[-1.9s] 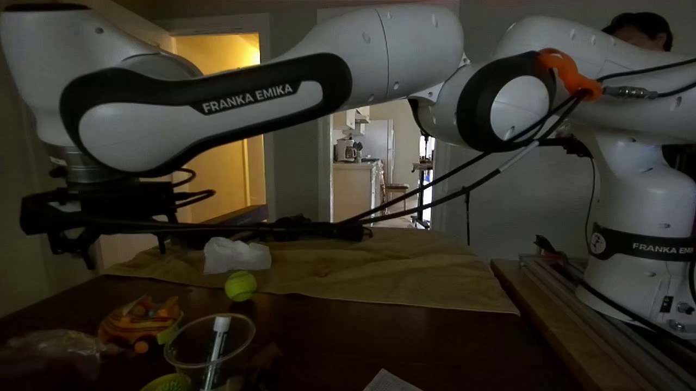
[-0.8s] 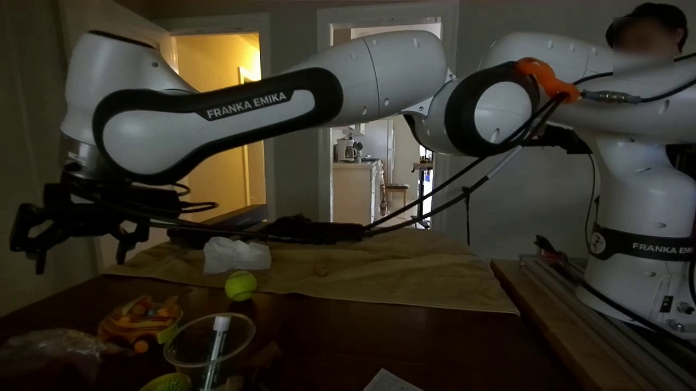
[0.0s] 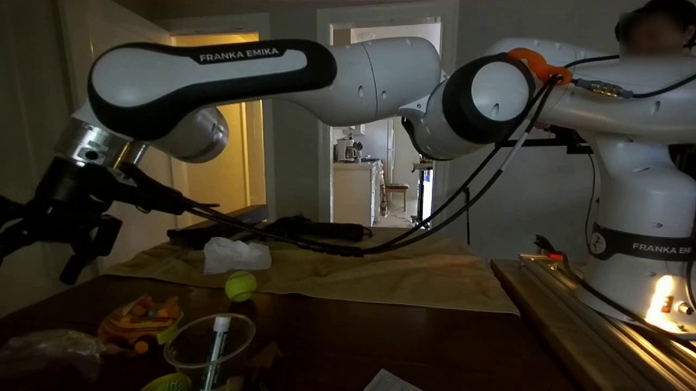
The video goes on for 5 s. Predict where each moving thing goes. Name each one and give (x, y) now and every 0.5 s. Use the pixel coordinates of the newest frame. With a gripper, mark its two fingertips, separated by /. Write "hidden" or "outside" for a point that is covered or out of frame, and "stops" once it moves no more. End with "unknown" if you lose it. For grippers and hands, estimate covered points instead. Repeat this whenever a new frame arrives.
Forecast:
gripper: (66, 281)/outside (84, 288)/(7, 298) (163, 292)/(105, 314) (208, 269)/(160, 294) (216, 289)/(167, 316) (219, 283)/(167, 306) (219, 282)/(167, 306) (258, 276)/(215, 305) (279, 261)/(241, 286) (282, 259)/(245, 281) (274, 263)/(237, 285)

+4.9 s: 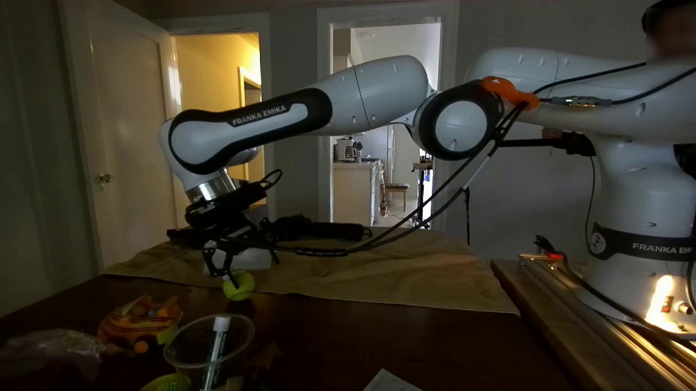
yellow-green tennis ball: (238, 286) (239, 285) (241, 284) (241, 282) (240, 280) (235, 279) (232, 277) (231, 273) (222, 272) (212, 271) (201, 276)
gripper: (276, 263)/(240, 285) (269, 264)/(234, 286) (269, 271)/(238, 294) (271, 262)/(245, 286) (267, 260)/(244, 283) (255, 272)/(236, 295) (245, 264)/(229, 288) (240, 268)/(228, 285) (235, 264)/(219, 281) (229, 264)/(204, 283) (217, 278)/(187, 298)

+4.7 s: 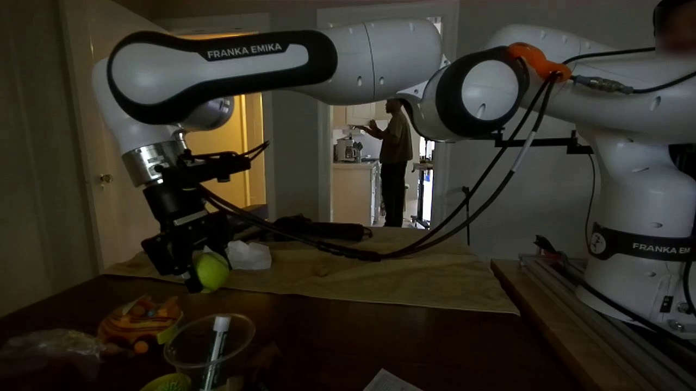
yellow-green tennis ball: (209, 270) (197, 278) (185, 286) (173, 296) (171, 300) (178, 300) (184, 309) (200, 352) stops
gripper: (226, 270)/(199, 289) (211, 280)/(180, 302) (200, 282)/(166, 307) (194, 293)/(158, 324) (193, 295)/(156, 327) (200, 297)/(164, 330) (206, 298)/(171, 332) (218, 277)/(169, 321) (219, 255)/(180, 294) (192, 238)/(163, 274) (153, 240)/(130, 272)

